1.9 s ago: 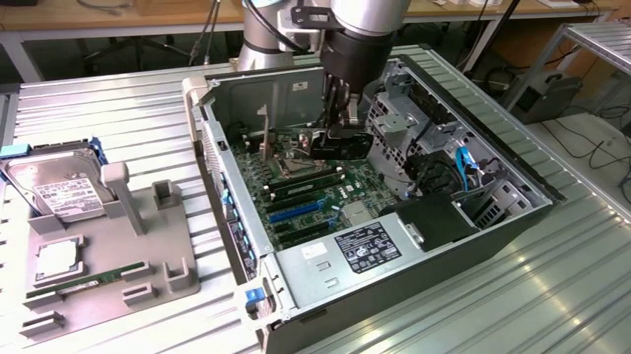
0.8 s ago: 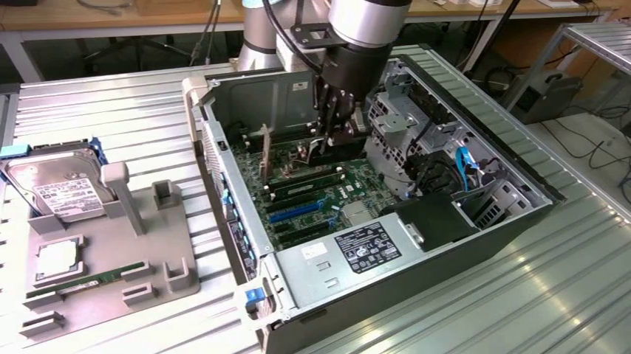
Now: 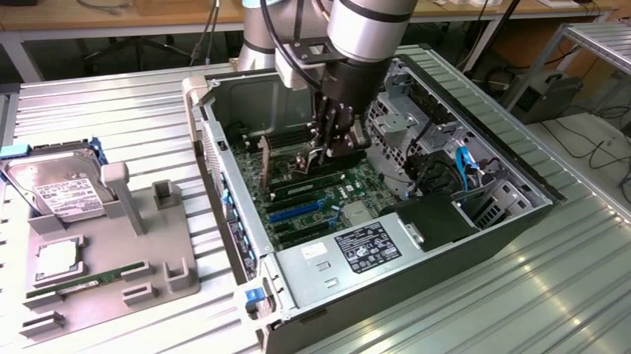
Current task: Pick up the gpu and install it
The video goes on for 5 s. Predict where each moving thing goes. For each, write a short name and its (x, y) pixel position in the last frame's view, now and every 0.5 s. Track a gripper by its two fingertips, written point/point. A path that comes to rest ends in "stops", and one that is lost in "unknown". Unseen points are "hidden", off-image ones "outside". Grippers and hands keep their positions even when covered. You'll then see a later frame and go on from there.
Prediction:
graphics card: (313, 164) (309, 170) (306, 176) (304, 180) (302, 183) (300, 186) (299, 187) (298, 189) (298, 191) stops
gripper: (322, 153)/(326, 161) (315, 164)/(320, 172) (313, 168)/(317, 177) (311, 173)/(316, 182) (309, 178)/(314, 187) (308, 180)/(312, 189) (307, 182)/(311, 190) (306, 184)/(310, 193) stops

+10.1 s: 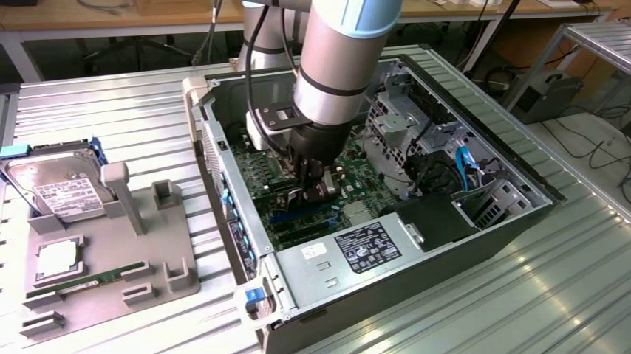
gripper: (298, 194)/(302, 202) (298, 195)/(302, 203) (298, 196)/(302, 204) (298, 197)/(302, 205) (297, 194)/(304, 208) (298, 186)/(306, 201) (298, 182)/(305, 196) (299, 186)/(301, 189) (297, 188)/(297, 189) stops

